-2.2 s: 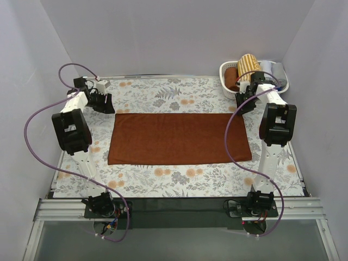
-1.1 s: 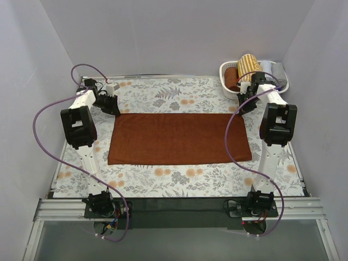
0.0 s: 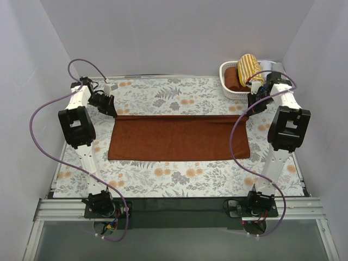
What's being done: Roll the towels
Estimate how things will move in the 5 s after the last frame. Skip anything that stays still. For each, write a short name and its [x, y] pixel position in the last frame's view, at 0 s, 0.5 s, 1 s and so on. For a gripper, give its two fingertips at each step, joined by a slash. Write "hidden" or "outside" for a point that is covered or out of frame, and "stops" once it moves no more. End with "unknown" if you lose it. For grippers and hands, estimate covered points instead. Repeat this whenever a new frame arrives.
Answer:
brown towel: [179, 138] [179, 142] [179, 144] [179, 145] [179, 146] [179, 147] [180, 148] stops
robot's left gripper: [117, 116]/[118, 116] [114, 124]/[114, 124] [112, 134]/[113, 134] [112, 138]/[112, 138] [111, 144]/[111, 144] [111, 144]/[111, 145] [110, 150]/[110, 151] [110, 153]/[111, 153] [108, 146]/[109, 147] [108, 155]/[109, 156] [105, 147]/[108, 151]
robot's right gripper: [247, 116]/[248, 116] [248, 125]/[249, 125] [249, 139]/[250, 139] [250, 145]/[251, 144] [251, 147]/[252, 147] [251, 149]/[252, 148] [252, 154]/[253, 153] [252, 154]/[253, 154] [254, 150]/[255, 149] [253, 155]/[254, 155] [253, 151]/[258, 147]

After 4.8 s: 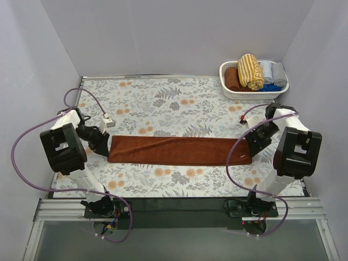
brown towel: [180, 151] [180, 151] [180, 151] [177, 141] [176, 137] stops
robot's left gripper: [107, 153]/[109, 156] [109, 138]/[112, 142] [116, 141]/[118, 142] [111, 133]/[113, 134] [115, 127]/[119, 129] [122, 128]/[125, 131] [122, 129]/[125, 131] [121, 130]/[124, 132] [121, 133]/[124, 134] [115, 130]/[116, 130] [117, 122]/[119, 123]
robot's right gripper: [251, 156]/[256, 153] [250, 140]/[253, 139] [245, 144]/[247, 143] [237, 129]/[241, 128] [245, 122]/[249, 121] [237, 134]/[242, 134] [241, 141]/[243, 141] [242, 139]/[246, 138] [236, 144]/[239, 143] [239, 151]/[241, 150] [232, 126]/[235, 125]

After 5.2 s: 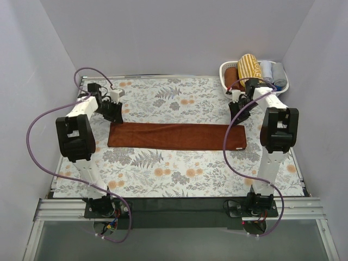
brown towel: [177, 136] [177, 132] [179, 132] [181, 132] [181, 132] [181, 132] [188, 132] [183, 133] [177, 134] stops
robot's left gripper: [120, 121]/[123, 122] [123, 116]/[125, 117] [123, 129]/[125, 130] [120, 131]/[124, 133] [118, 125]/[125, 127] [118, 125]/[125, 127] [118, 125]/[125, 127] [118, 125]/[126, 128] stops
robot's right gripper: [231, 126]/[234, 125] [233, 130]/[235, 129] [234, 118]/[237, 117] [241, 112]/[248, 111] [245, 122]/[252, 123] [242, 125]/[244, 125] [252, 125]/[253, 125] [231, 120]/[232, 120] [213, 128]/[214, 128] [211, 129]/[212, 129] [209, 126]/[210, 126]

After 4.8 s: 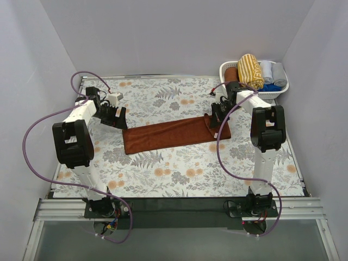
robot's left gripper: [116, 125]/[128, 128] [121, 126]/[129, 129] [134, 143]/[136, 144] [132, 143]/[133, 143] [132, 107]/[135, 109] [144, 117]/[146, 118] [152, 112]/[153, 113] [170, 108]/[175, 112] [159, 92]/[167, 105] [152, 119]/[160, 130] [143, 120]/[151, 127]
robot's right gripper: [209, 127]/[210, 127] [205, 127]/[212, 127] [219, 121]/[222, 121] [219, 137]/[222, 136] [198, 161]/[201, 158] [206, 149]/[209, 147] [201, 163]/[204, 161] [196, 166]/[199, 165] [194, 135]/[196, 134] [187, 96]/[188, 96] [175, 97]/[176, 97]

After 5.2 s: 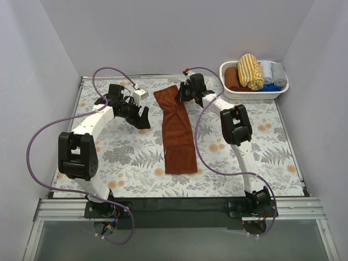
brown towel: [177, 130] [179, 129] [182, 126] [182, 126] [182, 126] [181, 131] [180, 139] stops
robot's left gripper: [142, 120]/[150, 127] [142, 119]/[151, 125] [151, 130]/[155, 140] [172, 162]/[170, 169] [176, 162]/[174, 167] [179, 173]/[178, 174] [176, 182]/[176, 184] [179, 172]/[179, 174] [176, 163]/[176, 164] [178, 161]/[177, 163] [175, 171]/[175, 172]
robot's right gripper: [175, 98]/[176, 98] [187, 96]/[188, 96] [183, 97]/[187, 98] [182, 142]/[183, 142] [182, 150]/[184, 150] [184, 156]/[185, 156] [187, 159]/[188, 158] [186, 160]/[188, 159] [187, 156]/[190, 154] [188, 147]/[191, 144] [182, 155]/[184, 153]

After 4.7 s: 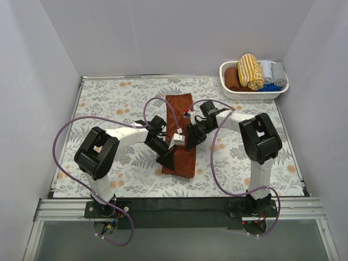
robot's left gripper: [175, 169]/[175, 170] [176, 168]/[176, 170] [175, 163]/[175, 164] [175, 162]/[175, 163] [168, 159]/[168, 164] [165, 150]/[164, 161] [178, 165]/[175, 177] [178, 171]/[177, 173] [177, 175]/[176, 176] [178, 172]/[178, 173] [178, 172]/[178, 173]
robot's right gripper: [186, 149]/[189, 147] [183, 154]/[185, 153] [186, 147]/[190, 143] [188, 159]/[191, 157] [189, 164]/[190, 163] [189, 164]/[189, 163] [188, 164]/[189, 164] [188, 164]/[189, 164] [204, 144]/[210, 139] [198, 166]/[200, 156] [186, 172]/[186, 166]

